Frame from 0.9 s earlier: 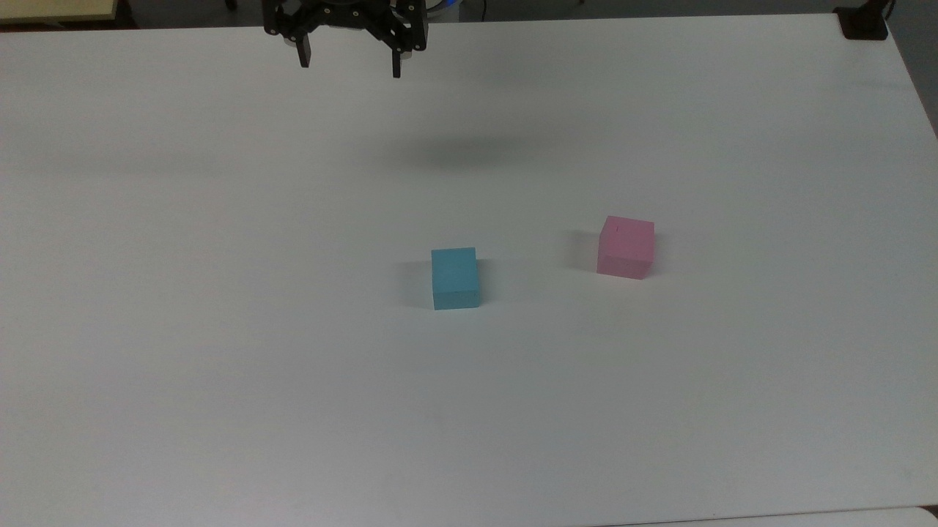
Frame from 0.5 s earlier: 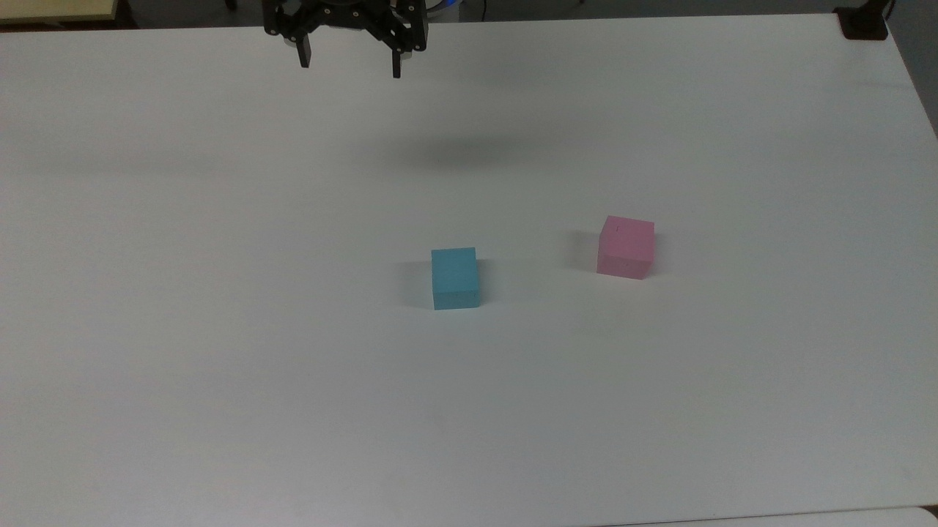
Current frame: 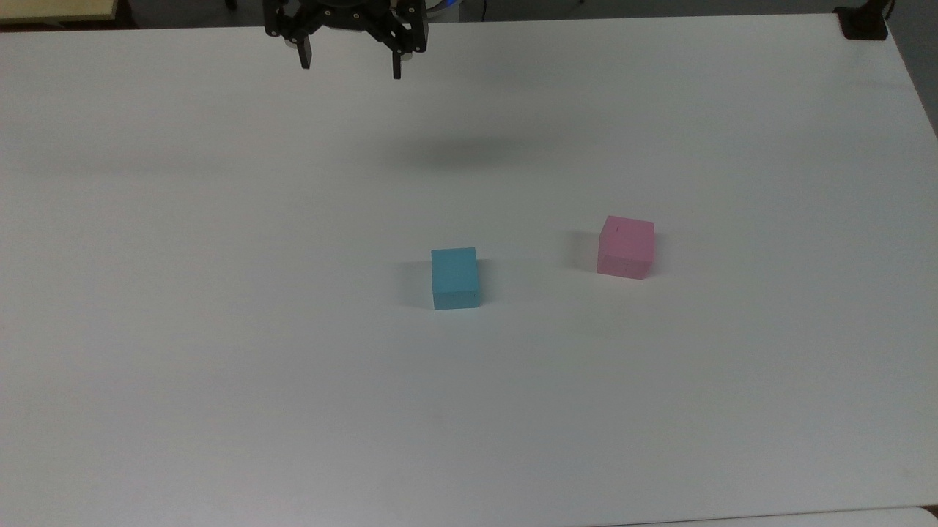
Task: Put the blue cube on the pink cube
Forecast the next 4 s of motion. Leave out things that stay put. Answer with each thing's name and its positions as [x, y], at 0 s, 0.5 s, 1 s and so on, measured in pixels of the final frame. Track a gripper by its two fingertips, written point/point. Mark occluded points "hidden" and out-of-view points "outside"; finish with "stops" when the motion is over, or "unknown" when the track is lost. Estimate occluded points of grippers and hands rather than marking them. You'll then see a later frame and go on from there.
blue cube: [456, 278] [456, 278] [456, 278] [456, 278] [477, 265] [549, 230] [619, 223] [636, 222] [637, 224]
gripper: [310, 62]/[392, 71] [352, 132]/[430, 135] [419, 232]/[488, 227] [419, 267]/[481, 262] [440, 278]/[480, 277] [541, 214]/[582, 212] [612, 210]/[657, 208] [601, 216]/[667, 214] [486, 182]/[561, 194]

